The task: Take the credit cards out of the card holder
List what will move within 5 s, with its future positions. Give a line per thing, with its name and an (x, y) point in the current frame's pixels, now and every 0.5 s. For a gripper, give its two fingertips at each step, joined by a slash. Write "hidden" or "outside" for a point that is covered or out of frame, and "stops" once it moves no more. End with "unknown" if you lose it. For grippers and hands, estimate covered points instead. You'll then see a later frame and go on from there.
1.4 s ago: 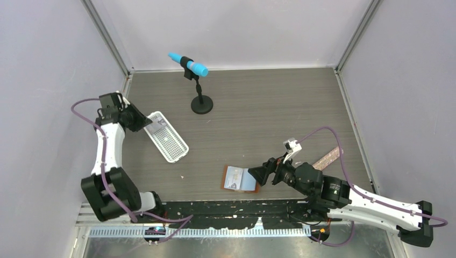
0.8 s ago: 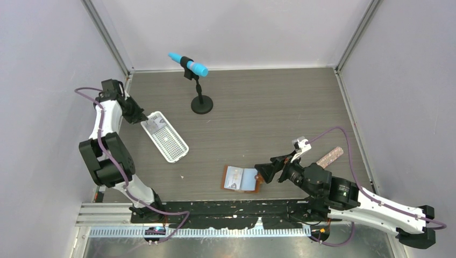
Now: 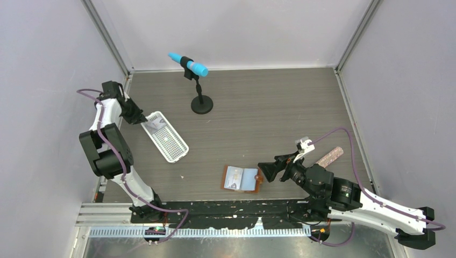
robot's left gripper: (146, 120)/(146, 120) (145, 121)/(146, 120) (147, 117)/(147, 117) (145, 118)/(148, 116) (142, 122)/(148, 117) (140, 121)/(147, 114) (158, 131)/(159, 131) (161, 133)/(162, 132) (160, 130)/(160, 130) (158, 128)/(158, 128) (173, 126)/(176, 124)
robot's right gripper: (259, 164)/(274, 157) (260, 163)/(276, 156) (260, 163)/(276, 156) (261, 163)/(277, 156) (261, 163)/(277, 156) (260, 162)/(278, 156) (256, 163)/(273, 158) (256, 163)/(273, 157) (255, 161)/(273, 155) (255, 161)/(273, 154) (248, 164)/(263, 161)

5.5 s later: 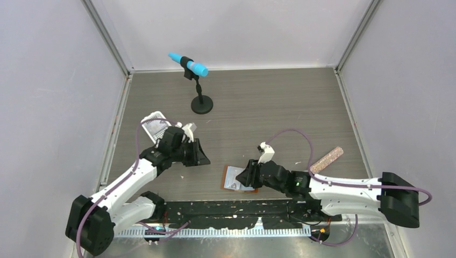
robot's left gripper: (206, 162)/(210, 161) (222, 175)/(225, 175) (230, 177)/(231, 177) (231, 178)/(232, 178) (232, 178)/(233, 178) (234, 179)/(234, 179) (231, 179)/(232, 179) (227, 180)/(228, 180) (225, 180)/(226, 180) (220, 181)/(221, 181) (220, 180)/(221, 180)
robot's right gripper: (237, 177)/(243, 177) (241, 181)/(245, 181) (243, 180)/(246, 180) (243, 179)/(247, 179) (244, 178)/(248, 178) (247, 174)/(249, 174) (248, 176)/(251, 177) (240, 176)/(243, 176) stops

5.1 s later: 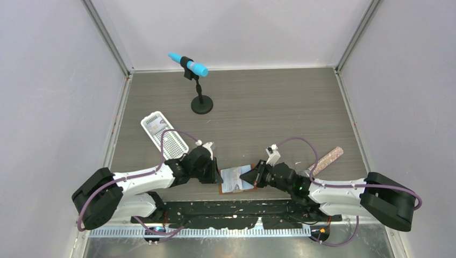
silver credit card: (235, 180) (238, 179) (244, 170) (237, 185) (233, 186) (228, 175) (205, 156) (165, 132) (155, 125) stops
robot's left gripper: (221, 180)/(223, 180) (225, 178)/(227, 178) (224, 167)/(228, 168) (220, 167)/(224, 171) (226, 178)/(229, 181) (229, 181)/(229, 181) (203, 149)/(203, 149) (154, 130)/(154, 130) (144, 123)/(144, 123) stops
robot's right gripper: (241, 176)/(241, 176) (243, 176)/(244, 176) (250, 168)/(250, 168) (242, 180)/(243, 180) (239, 185)/(239, 185) (239, 185)/(240, 182) (247, 177)/(253, 165) (247, 177)/(255, 166) (245, 176)/(254, 166) stops

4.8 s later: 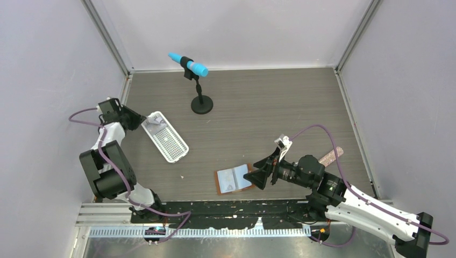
robot's left gripper: (144, 119)/(145, 117) (144, 121)/(146, 119) (143, 122)/(145, 119) (144, 119)/(146, 116) (169, 129)/(173, 126) (177, 152)/(188, 150) (173, 155)/(188, 150) (173, 155)/(189, 150) (173, 155)/(189, 150) (178, 155)/(191, 152) (191, 163)/(201, 161)
robot's right gripper: (244, 176)/(253, 165) (245, 175)/(254, 164) (245, 174)/(255, 164) (245, 170)/(259, 163) (241, 176)/(252, 173) (229, 178)/(242, 174) (218, 181)/(234, 176) (219, 183)/(234, 178) (219, 184)/(234, 179) (220, 182)/(229, 179) (221, 184)/(227, 182)

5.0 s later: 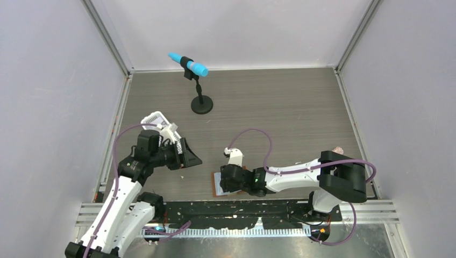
silver credit card: hidden (229, 181) (228, 182) (227, 183) (227, 183) (228, 184) (228, 183) (229, 183) (230, 182) (233, 180) (239, 179)
robot's left gripper: (191, 163)/(202, 161) (200, 172)/(208, 170) (203, 171)/(211, 170) (209, 173)/(215, 172) (217, 177)/(219, 176) (219, 181)/(220, 181) stops
robot's right gripper: (221, 184)/(227, 182) (227, 182)/(232, 181) (238, 180)/(245, 179) (239, 178)/(248, 177) (226, 181)/(232, 179) (230, 183)/(235, 182) (230, 182)/(235, 181) (231, 181)/(234, 181) (235, 180)/(235, 180) (238, 178)/(239, 178) (243, 176)/(243, 176)

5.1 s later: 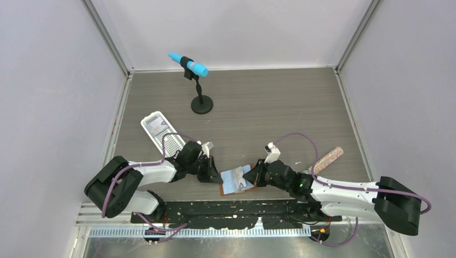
silver credit card: (239, 179) (245, 177) (239, 185) (236, 188) (235, 189) (233, 188) (219, 158) (163, 128) (157, 125) stops
robot's left gripper: (222, 181)/(223, 181) (220, 175)/(226, 174) (223, 170)/(229, 171) (226, 175)/(229, 177) (228, 176)/(230, 178) (229, 177)/(229, 177) (214, 149)/(214, 149) (154, 122)/(154, 122) (145, 124)/(145, 124) (145, 121)/(145, 121) (144, 121)/(145, 119)
robot's right gripper: (244, 176)/(244, 176) (250, 174)/(250, 174) (242, 182)/(243, 182) (240, 184)/(240, 184) (239, 184)/(239, 184) (239, 184)/(239, 183) (243, 182)/(249, 172) (244, 183)/(251, 175) (243, 183)/(252, 174) stops

